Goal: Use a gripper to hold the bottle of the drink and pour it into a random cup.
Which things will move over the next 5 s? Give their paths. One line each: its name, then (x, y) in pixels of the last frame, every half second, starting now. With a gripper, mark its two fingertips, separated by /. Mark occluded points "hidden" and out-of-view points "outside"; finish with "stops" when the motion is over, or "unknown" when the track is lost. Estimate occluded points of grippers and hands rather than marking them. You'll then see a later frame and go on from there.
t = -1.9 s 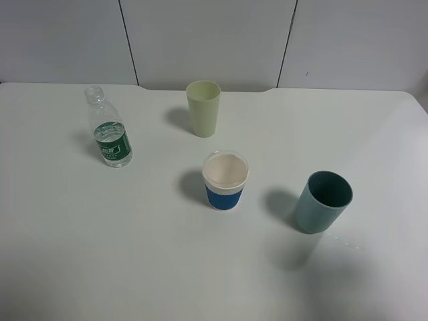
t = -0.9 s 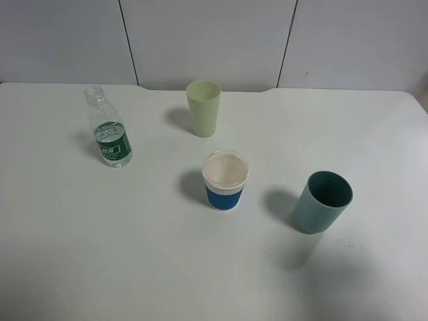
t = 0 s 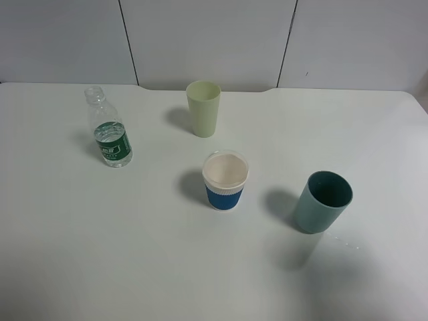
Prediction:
black robot gripper: outside outside outside outside outside outside outside outside (73, 184)/(14, 142) (96, 173)/(42, 136) (113, 160)/(64, 129)

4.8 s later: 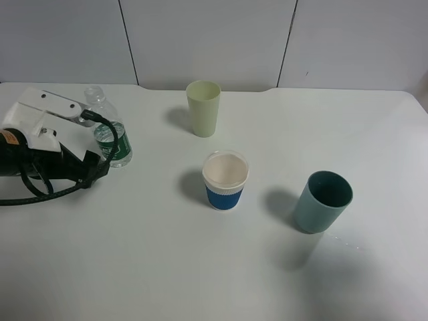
clear water bottle with green label: (109, 129) (109, 129) (110, 129) (112, 128) (112, 128) (112, 128) (112, 128) (112, 128) (104, 117) (93, 103) (90, 97)
black robot gripper: (107, 166)/(56, 132) (119, 154)/(73, 125) (130, 144)/(88, 120) (138, 140)/(97, 119) (136, 141)/(96, 120) (138, 144)/(98, 123) (140, 140)/(101, 120) (134, 139)/(104, 123) (123, 130)/(96, 116) (112, 119)/(84, 105) (107, 116)/(78, 98)

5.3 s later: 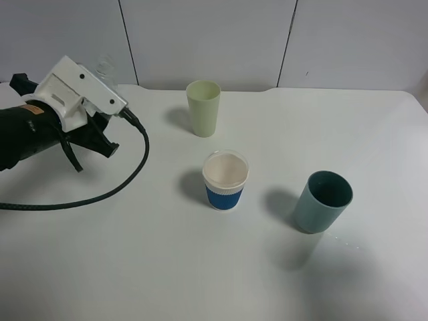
clear water bottle with green label: (94, 98) (122, 94) (130, 96) (125, 94) (133, 100) (153, 112) (166, 118) (167, 123) (165, 122) (159, 125) (162, 130)
black robot gripper: (108, 119)/(80, 97) (129, 115)/(104, 87) (132, 120)/(108, 83) (126, 119)/(101, 77) (131, 124)/(112, 82) (148, 134)/(137, 94) (157, 137)/(155, 98) (159, 141)/(160, 103) (156, 139)/(160, 102) (152, 143)/(156, 105) (154, 146)/(159, 109)

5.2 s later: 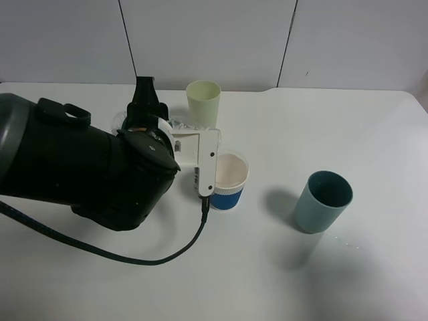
clear water bottle with green label: (165, 132) (162, 129) (160, 126) (161, 123) (164, 120) (166, 117) stops
black robot gripper: (157, 148)/(162, 110) (155, 145)/(162, 109) (154, 143)/(162, 107) (155, 140)/(164, 104) (156, 137)/(166, 101) (158, 135)/(169, 99) stops

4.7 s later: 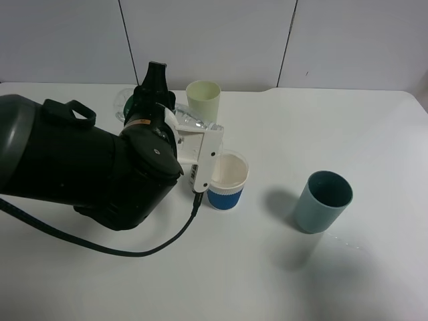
clear water bottle with green label: (167, 116) (165, 115) (166, 114) (166, 112) (165, 111) (165, 109) (165, 109) (167, 107) (168, 106) (169, 104) (173, 101)
black robot gripper: (158, 134)/(169, 98) (157, 132)/(169, 97) (157, 131)/(171, 96) (157, 129)/(171, 94) (156, 127)/(171, 92) (156, 125)/(171, 90) (156, 125)/(171, 90) (157, 123)/(173, 88) (158, 122)/(174, 87) (158, 121)/(176, 86) (161, 116)/(179, 83)

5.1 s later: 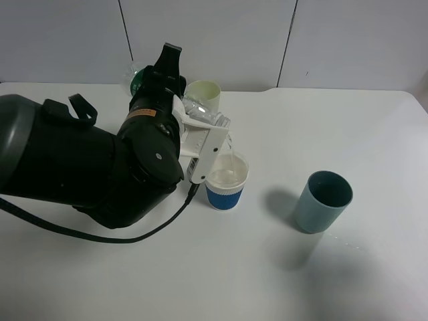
clear water bottle with green label: (173, 100) (173, 100) (173, 100) (173, 100) (174, 100) (176, 97) (178, 96) (181, 93) (184, 91) (187, 87) (192, 84)
black robot gripper: (161, 116)/(180, 82) (161, 116)/(180, 82) (161, 116)/(180, 82) (161, 116)/(180, 82) (162, 115)/(181, 82) (164, 113)/(184, 80) (166, 110)/(187, 78) (168, 108)/(189, 77) (170, 105)/(193, 74) (173, 101)/(197, 71) (176, 98)/(201, 70)

